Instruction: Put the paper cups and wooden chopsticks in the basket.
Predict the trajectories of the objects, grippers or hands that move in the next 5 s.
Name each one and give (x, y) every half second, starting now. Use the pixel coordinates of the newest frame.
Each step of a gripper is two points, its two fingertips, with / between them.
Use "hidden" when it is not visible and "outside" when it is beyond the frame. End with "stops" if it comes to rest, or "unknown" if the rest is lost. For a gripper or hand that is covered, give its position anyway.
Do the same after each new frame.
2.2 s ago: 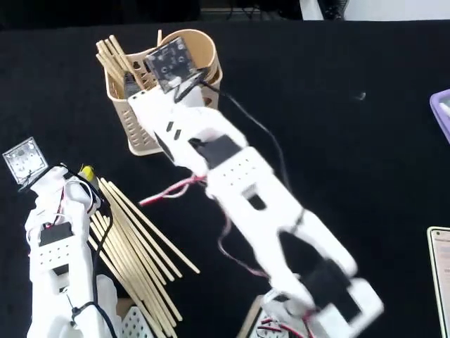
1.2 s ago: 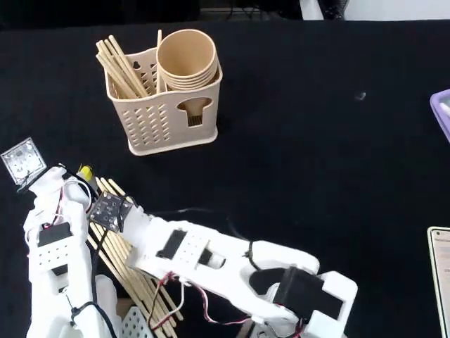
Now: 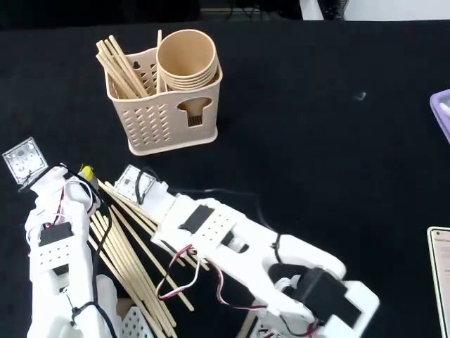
wooden chopstick: (156, 226) (156, 226) (139, 155) (123, 85) (119, 42) (130, 52) (124, 98) stops
wooden chopstick: (146, 225) (149, 222) (134, 152) (119, 82) (117, 39) (129, 47) (127, 83) stops
wooden chopstick: (150, 227) (150, 227) (150, 227) (150, 227) (150, 227) (150, 227) (150, 227) (150, 227) (151, 225) (155, 217) (162, 212)
wooden chopstick: (139, 223) (139, 223) (139, 223) (139, 223) (139, 223) (139, 223) (139, 223) (139, 223) (139, 223) (140, 222) (146, 217)
wooden chopstick: (152, 258) (152, 258) (152, 258) (152, 258) (152, 258) (152, 258) (152, 258) (152, 258) (152, 258) (152, 259) (174, 242)
wooden chopstick: (141, 267) (141, 267) (141, 267) (141, 267) (141, 267) (141, 267) (141, 267) (141, 267) (143, 267) (150, 271) (169, 253)
wooden chopstick: (133, 268) (133, 268) (133, 268) (133, 268) (133, 268) (133, 268) (133, 268) (133, 268) (134, 268) (141, 269) (166, 255)
wooden chopstick: (140, 277) (140, 277) (140, 277) (140, 277) (140, 277) (140, 277) (140, 277) (140, 277) (141, 276) (145, 273) (166, 255)
left gripper: (70, 197)/(79, 196) (70, 197)/(79, 196) (70, 197)/(79, 196) (70, 197)/(79, 196) (70, 197)/(79, 196) (70, 197)/(79, 196) (69, 198)/(78, 196) (59, 202)/(67, 200) (35, 214)/(42, 210) (28, 219)/(36, 215) (27, 220)/(34, 215)
right gripper: (156, 232)/(162, 225) (153, 229)/(157, 223) (134, 158)/(141, 151) (116, 86)/(125, 80) (112, 42)/(121, 37) (128, 50)/(140, 43) (136, 125)/(161, 109) (136, 262)/(154, 241) (126, 273)/(145, 248) (136, 270)/(153, 246) (156, 252)/(168, 234)

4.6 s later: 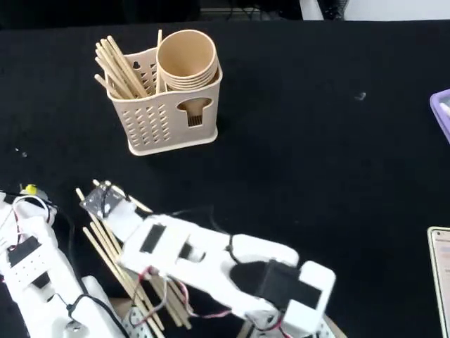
wooden chopstick: (156, 215) (164, 211) (165, 209) (164, 209) (165, 207) (166, 206) (167, 205) (165, 207) (161, 211) stops
wooden chopstick: (140, 222) (147, 216) (150, 216) (151, 218) (151, 218) (151, 218) (151, 218) (151, 218) (148, 221) stops
wooden chopstick: (152, 259) (179, 238) (192, 231) (194, 234) (195, 234) (196, 235) (196, 235) (199, 235) hidden (197, 228) (197, 228)
wooden chopstick: (151, 271) (174, 248) (186, 239) (190, 237) (191, 238) (192, 238) (192, 238) (192, 238) (191, 241) stops
wooden chopstick: (142, 269) (172, 252) (188, 243) (193, 241) (194, 241) (194, 241) (194, 243) (194, 243) (192, 244) (186, 244) (184, 243)
wooden chopstick: (146, 272) (171, 251) hidden hidden hidden (196, 264) (196, 265) (196, 266) (196, 269) stops
right gripper: (138, 270)/(155, 246) (161, 248)/(172, 231) (171, 238)/(179, 225) (171, 238)/(180, 224) (167, 245)/(179, 224) (164, 251)/(178, 225) (167, 252)/(181, 224) (169, 247)/(182, 221) (168, 242)/(181, 218) (173, 233)/(185, 213) (177, 227)/(186, 211)

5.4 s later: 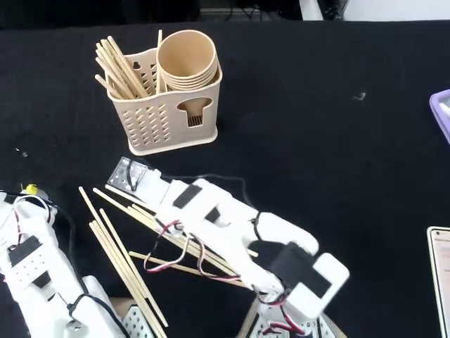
wooden chopstick: (159, 213) (156, 207) (144, 190) (125, 148) (96, 49) (100, 20) (111, 31) (125, 89) stops
wooden chopstick: (146, 223) (146, 223) (146, 223) (146, 223) (146, 223) (146, 223) (146, 223) (146, 223) (146, 223) (146, 223) (153, 210)
wooden chopstick: (197, 228) (194, 225) (184, 215) hidden (127, 79) (118, 44) (124, 49) (129, 82) stops
wooden chopstick: (188, 240) (188, 240) (188, 240) (188, 240) (188, 240) (188, 240) (188, 240) (188, 240) (188, 240) hidden (191, 231)
wooden chopstick: (184, 243) (184, 243) (184, 243) (184, 243) (184, 243) (184, 243) (184, 243) (184, 243) (184, 243) hidden (188, 233)
left gripper: (27, 220)/(34, 215) (28, 220)/(35, 215) (32, 216)/(39, 212) (34, 215)/(41, 211) (34, 215)/(41, 211) (35, 214)/(43, 210) stops
right gripper: (176, 225)/(184, 213) (172, 219)/(177, 212) (160, 204)/(165, 197) (143, 167)/(150, 158) (95, 54)/(107, 46) (85, 12)/(97, 4) (97, 21)/(108, 12) (126, 56)/(155, 44) (158, 227)/(174, 207) (162, 242)/(176, 219) (174, 220)/(179, 213)

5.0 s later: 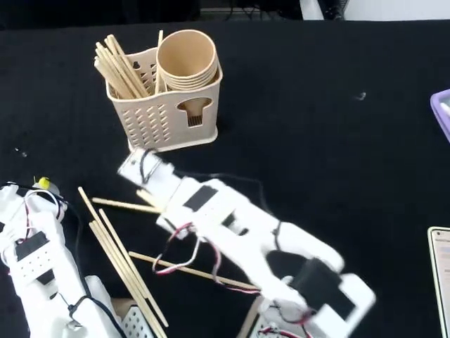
wooden chopstick: (153, 210) (132, 166) (98, 94) (100, 25) (132, 2) (123, 4) (121, 15) (119, 28) (100, 50) (149, 155) (202, 236)
wooden chopstick: (191, 231) (175, 185) (139, 110) (108, 46) hidden (136, 42) (131, 42) (136, 69) (137, 74) stops
wooden chopstick: (188, 233) (171, 187) (135, 112) (105, 48) hidden (134, 44) (128, 44) (132, 71) (132, 76) stops
right gripper: (174, 220)/(179, 213) (153, 176)/(159, 168) (122, 109)/(131, 101) (104, 36)/(115, 31) (109, 0)/(121, 0) (108, 0)/(120, 0) (114, 16)/(124, 11) (112, 27)/(122, 22) (98, 56)/(107, 49) (149, 163)/(157, 155) (200, 247)/(205, 237)

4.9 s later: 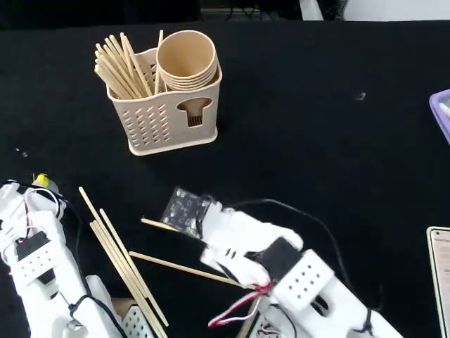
wooden chopstick: (202, 236) hidden hidden hidden (204, 245) (203, 233) (179, 159) (136, 29) (134, 37) (148, 71) (148, 71)
wooden chopstick: (195, 271) (195, 271) hidden hidden (211, 243) (209, 230) (186, 157) (138, 31) (136, 39) (142, 73) (142, 73)
right gripper: (202, 242)/(207, 233) (193, 264)/(199, 246) (188, 274)/(195, 253) (193, 263)/(199, 248) (201, 247)/(205, 238) (200, 235)/(205, 226) (184, 168)/(191, 159) (127, 27)/(143, 19) (127, 44)/(141, 36) (152, 107)/(183, 91) (140, 245)/(160, 227)

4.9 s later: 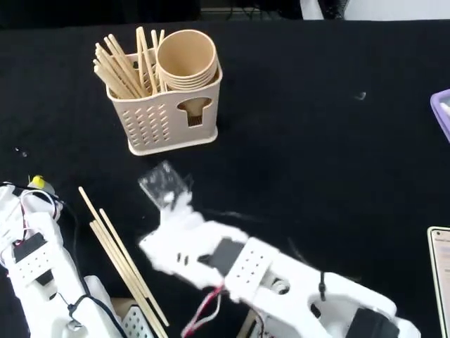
wooden chopstick: (115, 242) (115, 242) (115, 242) (115, 242) (117, 242) (120, 240) (143, 219) hidden hidden (143, 233) (139, 187)
wooden chopstick: (134, 268) (134, 268) (134, 268) (135, 267) (137, 265) (141, 264) (167, 245) hidden hidden (164, 244) (165, 206)
wooden chopstick: (131, 280) (131, 280) (131, 280) (132, 278) (134, 277) (137, 273) (161, 245) hidden hidden (165, 246) (165, 208)
wooden chopstick: (126, 281) (126, 281) (126, 281) (128, 280) (131, 279) (135, 276) (156, 253) (166, 252) hidden (165, 248) (165, 211)
left gripper: (33, 213)/(41, 208) (25, 219)/(33, 214) (21, 221)/(28, 216) outside outside outside outside outside outside outside (11, 220)/(18, 214)
right gripper: (144, 241)/(165, 224) (115, 268)/(134, 249) (112, 274)/(132, 253) (114, 273)/(132, 254) (118, 269)/(133, 255) (124, 265)/(136, 254) (148, 237)/(157, 229) (150, 234)/(158, 227) (151, 240)/(157, 232) (151, 244)/(157, 234) (155, 206)/(160, 197)

